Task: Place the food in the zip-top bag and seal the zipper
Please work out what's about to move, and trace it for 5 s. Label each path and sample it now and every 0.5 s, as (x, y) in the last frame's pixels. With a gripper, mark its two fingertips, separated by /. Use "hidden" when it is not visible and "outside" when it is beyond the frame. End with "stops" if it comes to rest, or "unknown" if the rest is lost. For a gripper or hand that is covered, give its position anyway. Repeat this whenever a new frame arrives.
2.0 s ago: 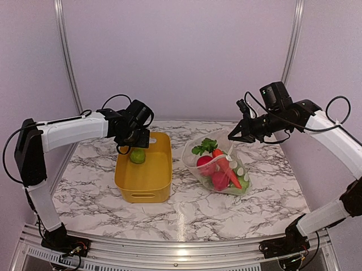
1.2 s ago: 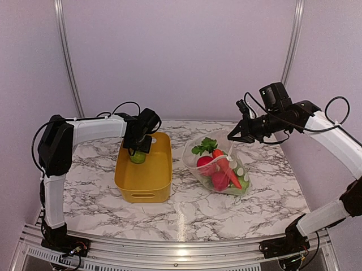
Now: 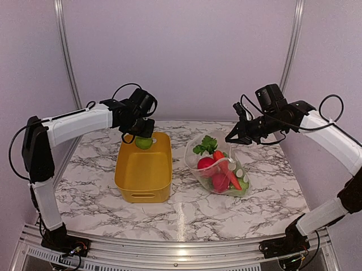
bumpy green toy fruit: (144, 142) (189, 135) (211, 159) (221, 169) (217, 169) (217, 169) (217, 170) (216, 171) (216, 171) (217, 172) (218, 168)
clear zip-top bag with toy food: (217, 164) (217, 164) (217, 164) (218, 163) (217, 164) (216, 164) (219, 166) (219, 169) (219, 170) (220, 170) (217, 176)
robot's left gripper: (143, 130)/(149, 131) (185, 121)/(190, 122) (208, 146)/(212, 147) (219, 158)/(222, 158) (203, 147)/(222, 149) (193, 116)/(208, 125) (199, 158)/(201, 170) (200, 170)/(201, 179) (202, 161)/(202, 174) (205, 171)/(206, 173) (215, 163)/(215, 163)
robot's right gripper: (226, 139)/(226, 139) (224, 140)/(224, 140) (224, 140)/(224, 140) (224, 138)/(224, 138) (224, 139)/(224, 139) (225, 140)/(225, 140) (226, 142)/(226, 142) (228, 143)/(228, 143) (228, 144)/(228, 144) (228, 146)/(228, 146) (228, 137)/(234, 140)

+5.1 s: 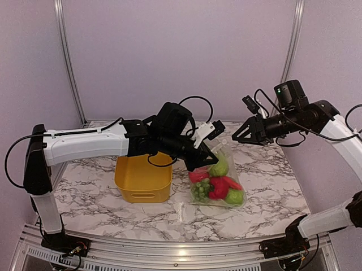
bumpy green toy fruit: (218, 167) (211, 167) (206, 166) (205, 165) (204, 165) (204, 164) (207, 160) (208, 165) stops
clear zip-top bag with toy food: (216, 178) (213, 179) (212, 180) (211, 179) (211, 179) (211, 177) (214, 170) (215, 177) stops
robot's left gripper: (217, 161)/(217, 161) (217, 165)/(217, 165) (212, 167)/(212, 167) (208, 167)/(208, 167) (207, 167)/(207, 167) (198, 160)/(206, 169) (200, 129)/(210, 142) (210, 141)/(218, 153) (221, 139)/(224, 147) (218, 144)/(219, 148) (218, 146)/(219, 148)
robot's right gripper: (233, 138)/(239, 140) (232, 146)/(236, 146) (222, 143)/(227, 140) (216, 145)/(219, 142) (215, 148)/(215, 147) (217, 144)/(217, 144) (224, 143)/(224, 143) (224, 147)/(224, 147) (224, 150)/(224, 150) stops

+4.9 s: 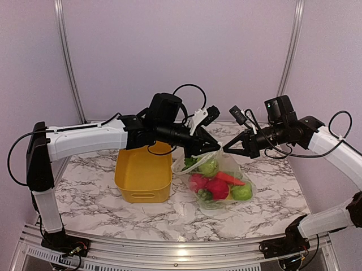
bumpy green toy fruit: (208, 167) (208, 168) (208, 168) (208, 168) (208, 168) (208, 167) (209, 166) (211, 166) (218, 164) (226, 157) (211, 163)
clear zip-top bag with toy food: (215, 178) (215, 179) (215, 179) (215, 179) (215, 179) (215, 178) (217, 172) (216, 169) (222, 167) (234, 167) (224, 171)
robot's left gripper: (218, 146)/(219, 148) (218, 146)/(219, 148) (219, 144)/(220, 147) (219, 143)/(220, 146) (219, 143)/(220, 146) (220, 144)/(220, 145) (214, 147)/(215, 148) (206, 155)/(207, 157) (199, 163)/(200, 165) (193, 161)/(197, 168) (194, 146)/(202, 159)
robot's right gripper: (224, 150)/(224, 150) (221, 150)/(221, 150) (221, 150)/(221, 150) (221, 150)/(221, 150) (221, 150)/(221, 150) (222, 149)/(222, 149) (230, 141)/(230, 141) (236, 140)/(236, 140) (240, 137)/(240, 137) (238, 136)/(238, 136) (231, 141)/(231, 141)

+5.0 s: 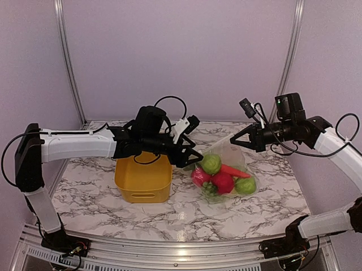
bumpy green toy fruit: (211, 163) (211, 168) (211, 171) (211, 171) (211, 171) (211, 171) (210, 172) (208, 173) (207, 173) (205, 172) (197, 173)
clear zip-top bag with toy food: (224, 171) (221, 175) (219, 178) (219, 178) (219, 178) (219, 178) (218, 179) (216, 179) (215, 179) (213, 178) (209, 175)
robot's left gripper: (194, 146)/(202, 159) (202, 160)/(204, 163) (203, 162)/(204, 164) (203, 162)/(205, 166) (202, 158)/(203, 162) (201, 162)/(202, 163) (197, 166)/(198, 167) (190, 170)/(190, 171) (184, 173)/(184, 175) (180, 172)/(182, 177) (176, 145)/(185, 155)
robot's right gripper: (231, 141)/(231, 141) (228, 145)/(228, 145) (222, 151)/(223, 149) (223, 151)/(223, 151) (224, 151)/(224, 151) (224, 151)/(224, 151) (224, 151)/(224, 151) (224, 151)/(224, 151) (222, 150)/(222, 150) (221, 148)/(221, 148) (216, 130)/(219, 127)

